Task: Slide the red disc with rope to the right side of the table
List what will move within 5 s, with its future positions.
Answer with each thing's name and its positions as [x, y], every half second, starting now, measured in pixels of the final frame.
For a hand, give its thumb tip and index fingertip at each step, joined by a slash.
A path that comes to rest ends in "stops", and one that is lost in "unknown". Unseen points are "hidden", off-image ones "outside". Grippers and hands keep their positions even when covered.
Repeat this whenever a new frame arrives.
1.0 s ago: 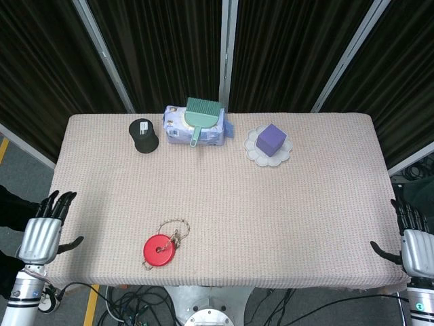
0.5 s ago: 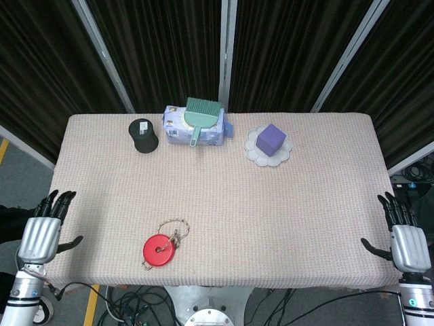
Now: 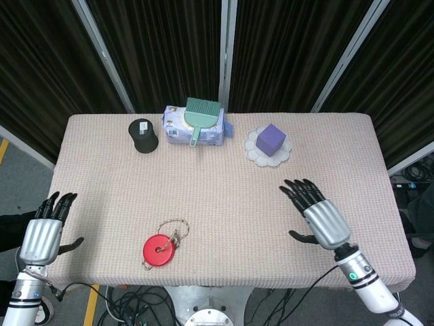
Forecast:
red disc with rope: [160, 249] [160, 249] [160, 249] [160, 249] [160, 249] [160, 249] [162, 248] [174, 242] [200, 231] [251, 216] [301, 208]
left robot hand: [83, 238]/[77, 194] [77, 240]/[68, 197] [73, 242]/[63, 198] [70, 243]/[60, 199] [68, 244]/[57, 200] [66, 244]/[55, 201] [65, 244]/[54, 201] [65, 244]/[54, 201] [68, 244]/[56, 200] [70, 243]/[60, 200] [73, 243]/[63, 200]
right robot hand: [290, 232]/[279, 187] [216, 238]/[190, 202] [193, 239]/[165, 208] [181, 243]/[154, 216] [177, 244]/[157, 224] [175, 244]/[162, 230] [177, 243]/[168, 231] [191, 237]/[183, 226] [219, 225]/[213, 214] [272, 208]/[268, 198] [326, 206]/[324, 197]

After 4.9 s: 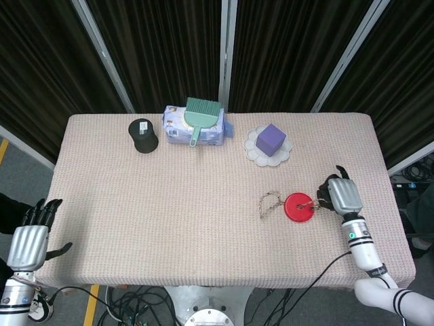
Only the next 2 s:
red disc with rope: [296, 207] [321, 211] [316, 210] stops
right robot hand: [321, 205]/[319, 196] [345, 211]/[343, 201] [320, 212]/[315, 180] [320, 217]/[314, 172] [343, 223]/[338, 179]

